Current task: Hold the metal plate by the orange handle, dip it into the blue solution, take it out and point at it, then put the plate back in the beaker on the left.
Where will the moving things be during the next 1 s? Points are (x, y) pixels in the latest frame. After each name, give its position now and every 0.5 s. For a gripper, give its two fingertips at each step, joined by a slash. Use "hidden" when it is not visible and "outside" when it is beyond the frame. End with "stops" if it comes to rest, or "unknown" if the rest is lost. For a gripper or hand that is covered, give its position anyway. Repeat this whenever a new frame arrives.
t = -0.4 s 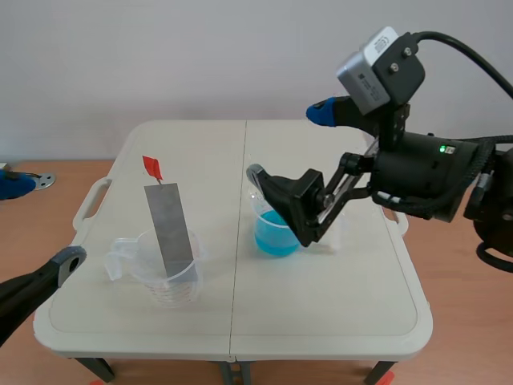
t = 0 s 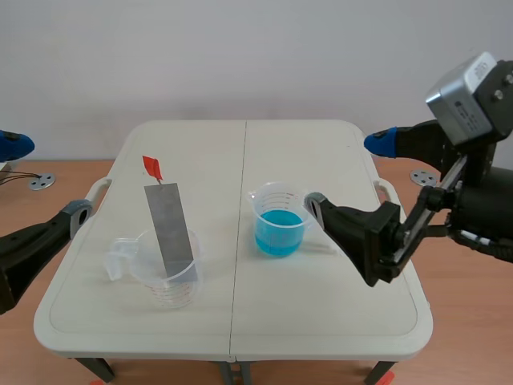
robot's left gripper: (29, 152)/(81, 201) (33, 137)/(86, 189) (35, 141)/(88, 193)
robot's right gripper: (320, 197)/(375, 147) (362, 202)/(419, 155) (363, 202)/(420, 154)

